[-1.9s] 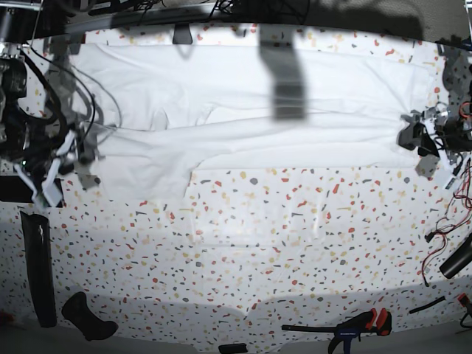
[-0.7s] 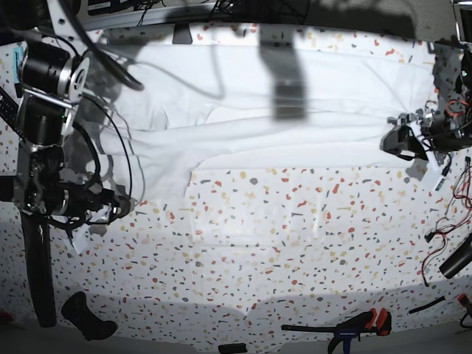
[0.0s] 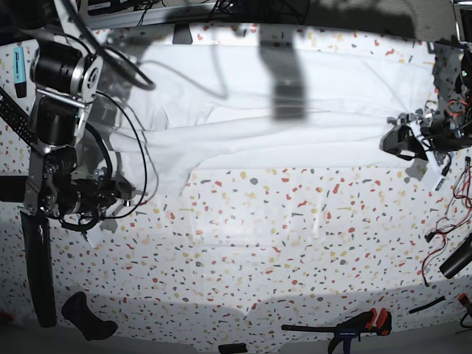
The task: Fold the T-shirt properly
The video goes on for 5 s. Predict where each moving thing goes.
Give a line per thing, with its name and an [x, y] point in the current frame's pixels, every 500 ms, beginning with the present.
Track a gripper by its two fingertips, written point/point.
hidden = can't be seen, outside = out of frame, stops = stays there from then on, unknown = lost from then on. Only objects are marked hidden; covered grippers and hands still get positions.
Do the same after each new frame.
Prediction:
white T-shirt: [243, 113] [242, 113] [243, 108] [243, 103] [243, 103] [243, 103] [243, 102] [242, 102] [242, 102] [242, 102] [231, 86]
robot's left gripper: [393, 152]/[382, 145] [393, 151]/[382, 145] [394, 152]/[382, 146] [394, 152]/[382, 146] [395, 150]/[387, 145] [387, 143]/[386, 142] [408, 126]/[407, 125] [409, 108]/[409, 107] [408, 97]/[407, 96] [396, 95]/[395, 95] [398, 93]/[396, 91]
robot's right gripper: [128, 215]/[128, 215] [132, 224]/[131, 225] [147, 120]/[146, 121] [118, 84]/[117, 85] [118, 84]/[117, 85] [118, 84]/[117, 85] [113, 83]/[112, 84] [108, 85]/[107, 86] [105, 86]/[104, 87] [106, 104]/[105, 105] [97, 61]/[96, 62]

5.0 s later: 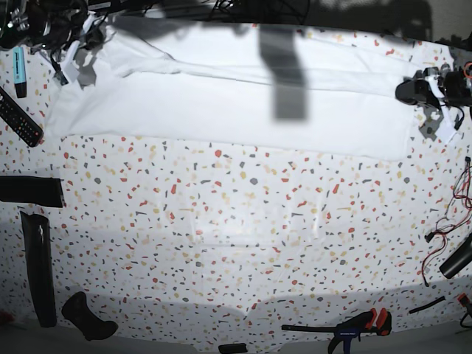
robot's left gripper: [398, 93]/[396, 91] [399, 77]/[392, 72] [402, 57]/[396, 52] [394, 60]/[387, 53] [391, 44]/[385, 37] [384, 37]/[378, 30] [387, 25]/[381, 18] [381, 84]/[373, 73] [356, 104]/[346, 96] [355, 103]/[345, 95] [355, 97]/[345, 89]
robot's right gripper: [97, 61]/[96, 62] [93, 70]/[92, 70] [93, 69]/[92, 70] [93, 69]/[92, 70] [93, 69]/[92, 70] [93, 69]/[92, 70] [93, 68]/[92, 69] [93, 68]/[92, 69] [100, 78]/[99, 79] [93, 145]/[92, 146] [97, 141]/[88, 146]

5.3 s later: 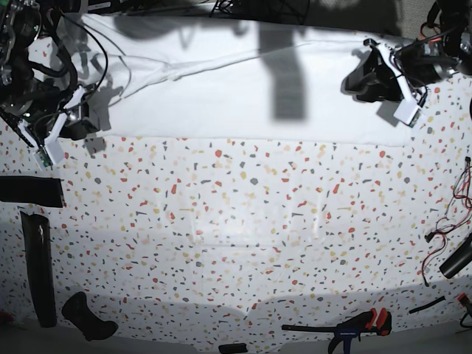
white T-shirt: [229, 82] [229, 82] [229, 82] [229, 82] [229, 82] [231, 86] [239, 108] [246, 130] [252, 148] stops
robot's left gripper: [355, 93]/[345, 84] [354, 93]/[345, 84] [354, 93]/[345, 84] [355, 93]/[345, 85] [355, 94]/[345, 86] [355, 97]/[345, 88] [356, 98]/[347, 95] [362, 129]/[353, 126] [397, 168]/[388, 167] [403, 209]/[394, 208] [439, 204]/[421, 198]
robot's right gripper: [100, 145]/[87, 153] [141, 111]/[131, 120] [126, 77]/[115, 81] [142, 110]/[133, 116] [140, 118]/[129, 121] [138, 134]/[127, 139] [129, 136]/[117, 140] [166, 163]/[155, 167] [176, 188]/[165, 191] [176, 215]/[164, 220] [185, 207]/[173, 214]

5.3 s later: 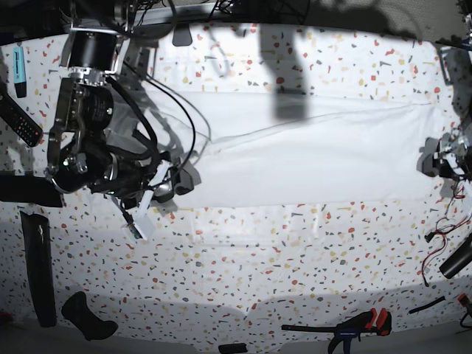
white T-shirt: [255, 150] [255, 150] [255, 150] [255, 150] [255, 150] [251, 151] [232, 153] [211, 155] [209, 156] [206, 156] [204, 155]
robot's left gripper: [444, 170]/[422, 164] [433, 149]/[420, 154] [439, 149]/[423, 152] [423, 140]/[410, 145] [417, 140]/[416, 140] [412, 159]/[411, 159] [343, 153]/[342, 153] [326, 158]/[324, 157] [299, 162]/[298, 162] [292, 165]/[290, 165] [287, 170]/[285, 170]
robot's right gripper: [188, 203]/[172, 212] [195, 129]/[177, 144] [201, 84]/[183, 101] [206, 83]/[188, 100] [207, 83]/[188, 100] [210, 82]/[192, 100] [210, 83]/[192, 101] [210, 84]/[192, 102] [223, 89]/[205, 109] stops

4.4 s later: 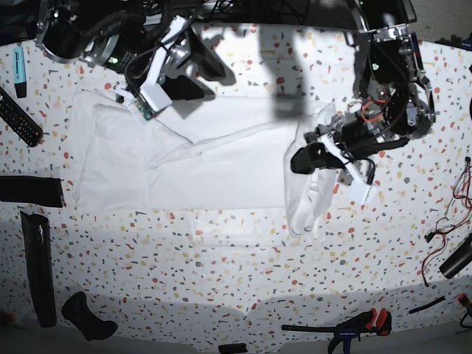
robot's left gripper: [292, 165]/[290, 165] [288, 170]/[286, 169] [281, 167]/[277, 165] [281, 164]/[276, 161] [283, 165]/[274, 160] [283, 165]/[274, 160] [283, 163]/[272, 156] [283, 153]/[272, 147] [345, 145]/[332, 137] [350, 128]/[336, 121] [350, 128]/[336, 121]
robot's right gripper: [224, 89]/[205, 110] [224, 89]/[205, 110] [224, 89]/[205, 110] [215, 112]/[193, 134] [88, 202]/[52, 207] [95, 177]/[71, 177] [76, 189]/[53, 189] [86, 180]/[67, 175] [106, 176]/[86, 174] [103, 167]/[101, 167] [102, 171]/[100, 171]

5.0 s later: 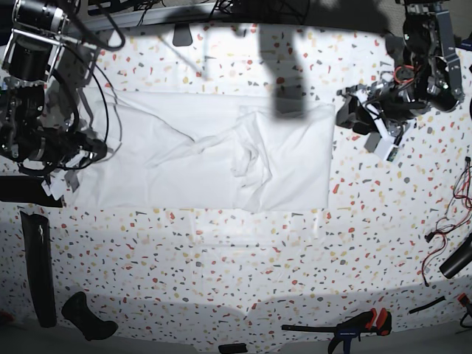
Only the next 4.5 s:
white T-shirt: [201, 153] [218, 156] [234, 166] [258, 177] [281, 180] [288, 180] [287, 178] stops
robot's left gripper: [350, 128]/[336, 121] [350, 136]/[335, 129] [350, 137]/[335, 130] [339, 138]/[325, 132] [337, 138]/[323, 132] [337, 138]/[323, 132] [329, 134]/[315, 128] [329, 124]/[315, 117] [391, 148]/[376, 139] [357, 208]/[340, 197]
robot's right gripper: [102, 171]/[100, 171] [121, 186]/[119, 186] [160, 213]/[158, 214] [224, 247]/[222, 248] [322, 211]/[320, 213] [338, 205]/[336, 207] [354, 195]/[352, 198] [383, 163]/[373, 182] [403, 223]/[392, 241] [262, 291]/[246, 300]

